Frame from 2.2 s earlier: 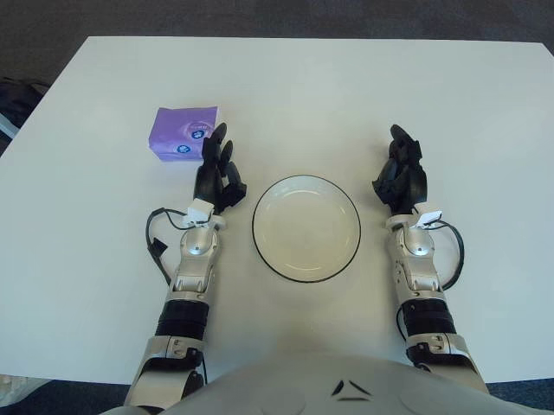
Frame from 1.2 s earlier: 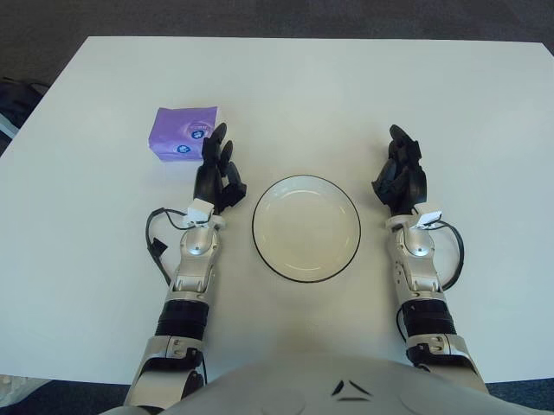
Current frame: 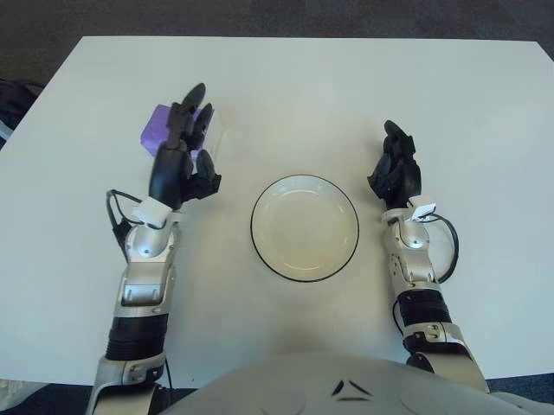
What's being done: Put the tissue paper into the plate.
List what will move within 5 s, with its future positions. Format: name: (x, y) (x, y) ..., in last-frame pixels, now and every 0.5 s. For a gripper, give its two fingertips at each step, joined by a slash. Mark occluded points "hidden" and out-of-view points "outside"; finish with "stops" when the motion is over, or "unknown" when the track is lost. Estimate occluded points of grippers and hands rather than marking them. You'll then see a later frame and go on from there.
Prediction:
left gripper: (203, 151)/(203, 85) (190, 139)/(173, 49) (167, 127)/(151, 34) (168, 116)/(161, 25) (173, 123)/(186, 42) (178, 142)/(213, 79) (170, 159)/(212, 110) (164, 165)/(210, 119) (165, 161)/(209, 113) (172, 154)/(208, 102) (176, 150)/(206, 95)
right gripper: (386, 155)/(387, 122) (384, 152)/(385, 119) (382, 150)/(383, 118) (378, 145)/(379, 114) (376, 142)/(376, 111) (375, 139)/(375, 109) stops

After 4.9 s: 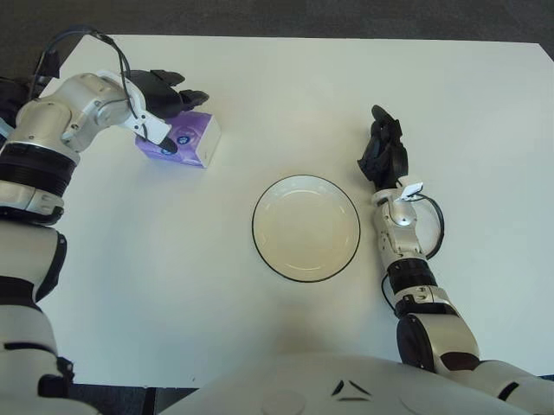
left gripper: (176, 151)/(208, 97) (177, 146)/(198, 91) (181, 149)/(194, 100) (182, 150)/(194, 104) (184, 150)/(196, 105) (187, 151)/(198, 107) (189, 151)/(200, 108) stops

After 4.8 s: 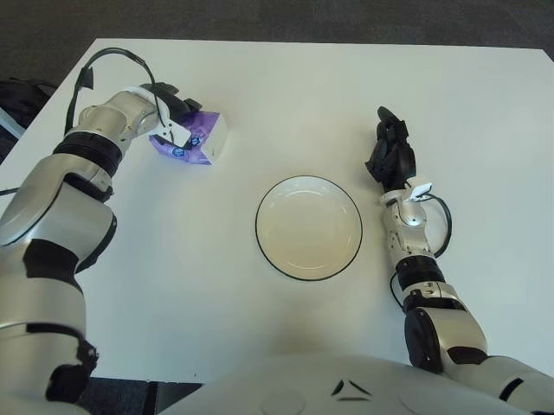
purple tissue pack: (189, 137) (187, 136) (187, 136) (187, 136) (194, 134) (202, 127) (211, 114) (221, 101) (227, 104) (232, 101) (248, 112)
left gripper: (191, 148)/(201, 108) (190, 146)/(197, 111) (189, 144)/(196, 112) (189, 144)/(196, 112) (191, 144)/(202, 108) (196, 139)/(211, 101) (202, 124)/(223, 88) (209, 110)/(235, 75) (213, 112)/(241, 78) (216, 109)/(247, 74) (229, 118)/(266, 84)

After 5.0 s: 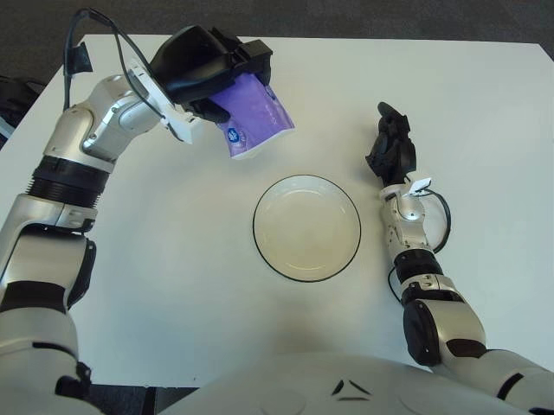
purple tissue pack: (248, 112) (262, 130) (276, 148) (290, 166) (298, 186) (300, 192) (301, 190) (305, 190) (309, 191) stops
left gripper: (229, 118)/(266, 84) (240, 135)/(283, 105) (252, 152)/(300, 125) (264, 169)/(317, 146) (273, 186)/(326, 166) (275, 191)/(328, 172) (274, 192)/(327, 169) (273, 201)/(329, 162) (272, 201)/(334, 154) (272, 201)/(339, 146) (269, 193)/(332, 135)

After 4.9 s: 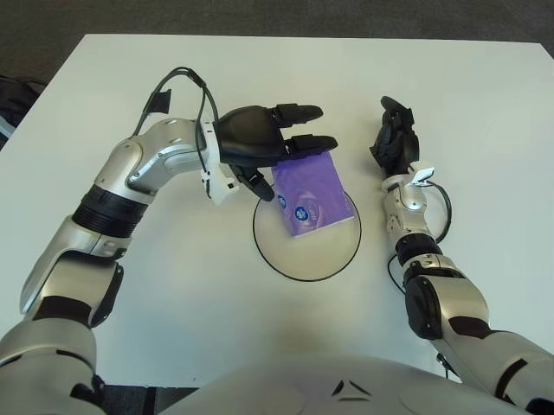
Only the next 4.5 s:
left gripper: (271, 199)/(336, 144) (261, 171)/(316, 100) (246, 137)/(270, 54) (222, 110)/(222, 22) (218, 134)/(215, 69) (219, 140)/(213, 84) (225, 144)/(214, 92) (229, 149)/(214, 102) (231, 151)/(213, 110) (227, 144)/(210, 111)

